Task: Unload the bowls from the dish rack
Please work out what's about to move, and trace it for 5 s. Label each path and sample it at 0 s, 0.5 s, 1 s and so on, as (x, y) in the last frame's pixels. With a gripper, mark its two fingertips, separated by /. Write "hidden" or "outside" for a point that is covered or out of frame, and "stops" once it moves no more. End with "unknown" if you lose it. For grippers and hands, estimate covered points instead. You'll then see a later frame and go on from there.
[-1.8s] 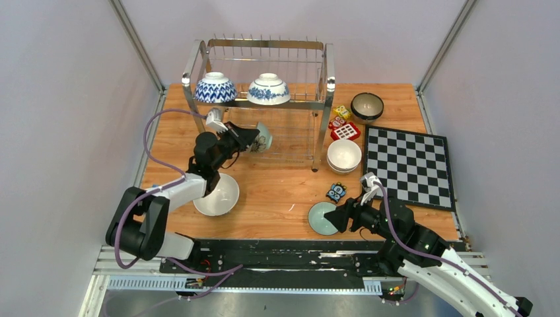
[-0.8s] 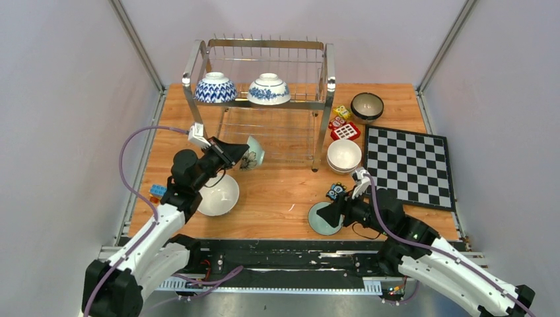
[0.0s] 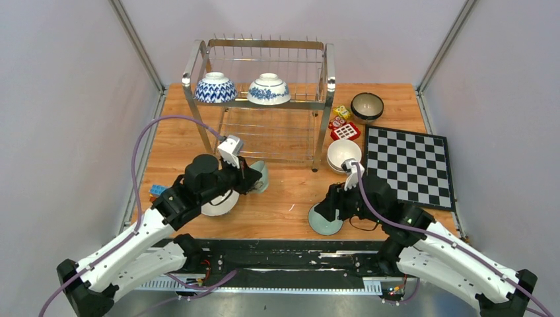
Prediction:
pale green bowl with flower motif: (258, 178) (269, 187) (272, 198) (276, 208) (277, 213) (274, 210) (273, 209) (274, 207) (276, 202) stops
robot's left gripper: (261, 174)/(261, 174) (272, 189)/(272, 189) (274, 195)/(274, 195) (282, 203)/(282, 203) (282, 206)/(282, 206) (259, 194)/(275, 207) (235, 200)/(258, 207) (220, 198)/(244, 199) (213, 200)/(237, 199) (215, 201)/(240, 200) (222, 200)/(248, 200)
robot's right gripper: (315, 208)/(327, 203) (315, 207)/(328, 203) (317, 206)/(330, 202) (318, 207)/(331, 203) (311, 210)/(324, 206) (293, 201)/(306, 195) (282, 204)/(292, 199) (287, 202)/(288, 202) (290, 196)/(291, 196) (291, 195)/(307, 191) (337, 216)/(352, 215)

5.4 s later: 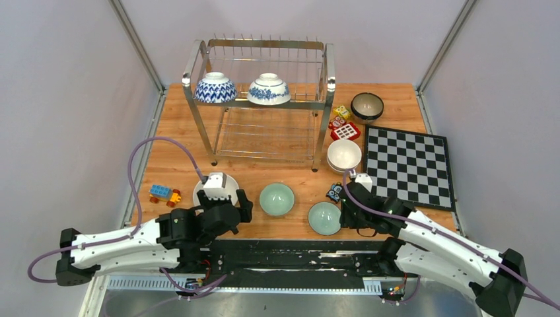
pale green bowl: (326, 219) (320, 215) (302, 199) (289, 198) (279, 198) stops
robot's left gripper: (226, 202)/(251, 202) (225, 203)/(249, 202) (221, 201)/(245, 199) (218, 202)/(242, 200) (218, 202)/(240, 199) (218, 202)/(241, 199) (223, 203)/(246, 201) (225, 204)/(249, 202) stops
robot's right gripper: (341, 220)/(351, 220) (338, 219)/(338, 219) (317, 196)/(318, 196) (298, 190)/(298, 190) (293, 193)/(293, 193) (288, 195)/(292, 194) (293, 197)/(298, 196) (294, 195)/(301, 194) (292, 195)/(296, 194) stops

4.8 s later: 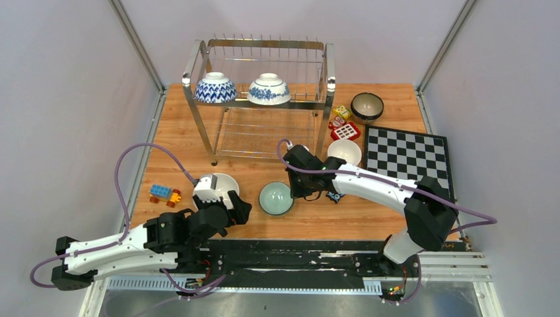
robot's left gripper: (227, 206)/(250, 204) (223, 201)/(247, 200) (213, 163)/(239, 165) (220, 107)/(247, 103) (266, 125)/(275, 113) (268, 111)/(271, 99) (273, 105)/(275, 98) (271, 102)/(273, 96) (272, 101)/(273, 96) stops
robot's right gripper: (292, 196)/(293, 195) (292, 190)/(299, 188) (309, 188)/(318, 183) (319, 179)/(327, 173) (323, 179)/(331, 173) (327, 180)/(335, 174) (333, 182)/(341, 176) stops

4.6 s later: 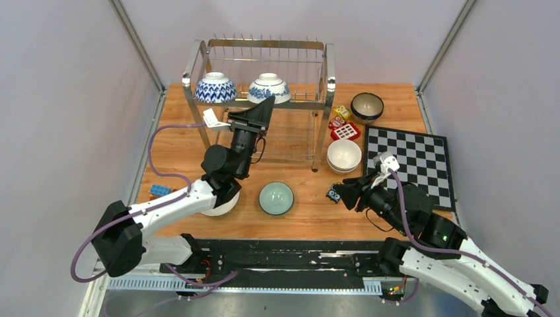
blue and white floral bowl: (269, 89) (268, 89) (267, 88) (265, 84) (263, 77) (266, 72) (266, 71) (262, 77) (259, 80) stops
robot's left gripper: (271, 99)/(272, 96) (272, 97)/(273, 97) (272, 95)/(272, 95) (272, 92)/(272, 92) (268, 84)/(268, 84) (270, 79)/(270, 79) (274, 80)/(274, 80) (274, 90)/(274, 90) (267, 94)/(267, 94) stops
robot's right gripper: (334, 185)/(342, 179) (334, 186)/(342, 181) (335, 187)/(343, 182) (335, 188)/(343, 183) (335, 188)/(344, 183) (335, 188)/(344, 183) (338, 180)/(347, 175) (337, 175)/(346, 169) (333, 171)/(343, 165) (332, 168)/(342, 162) (315, 122)/(335, 115)

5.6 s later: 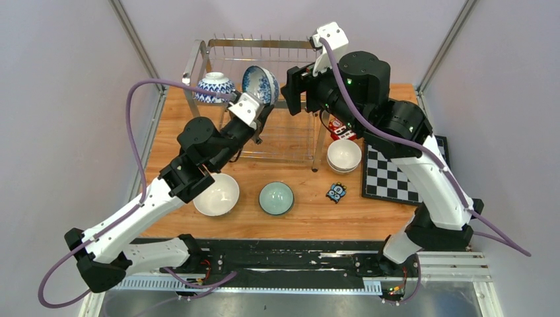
blue and white floral bowl: (261, 86) (259, 89) (257, 98) (282, 153) (299, 193) (306, 205) (308, 208) (309, 208) (313, 210) (319, 212) (325, 215)
robot's left gripper: (274, 105)/(274, 105) (275, 109)/(275, 109) (268, 109)/(268, 109) (288, 172)/(288, 172) (298, 216)/(298, 216) (304, 227)/(304, 227) (305, 229)/(305, 229) (307, 229)/(307, 230) (296, 198)/(305, 229) (243, 193)/(270, 204) (227, 199)/(253, 202)
robot's right gripper: (282, 89)/(308, 77) (287, 96)/(313, 84) (304, 107)/(330, 94) (348, 139)/(373, 126) (335, 188)/(352, 176) (321, 190)/(336, 180) (317, 197)/(325, 191) (321, 195)/(322, 195) (333, 192)/(333, 191) (349, 206)/(350, 206) (341, 213)/(342, 213)

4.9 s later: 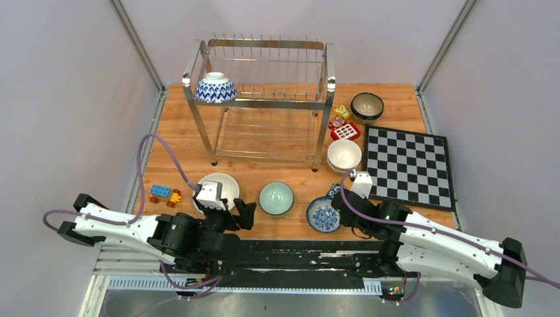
robot's left gripper: (228, 199)/(255, 202) (221, 198)/(247, 200) (219, 196)/(246, 198) (203, 157)/(234, 157) (204, 103)/(225, 91) (219, 117)/(220, 105) (213, 106)/(209, 99) (216, 101)/(213, 96) (215, 97)/(212, 93) (215, 94)/(213, 92) (215, 92)/(215, 92)
robot's right gripper: (342, 213)/(342, 213) (342, 217)/(342, 217) (337, 217)/(344, 218) (327, 202)/(346, 203) (332, 199)/(349, 197) (336, 199)/(352, 196) stops

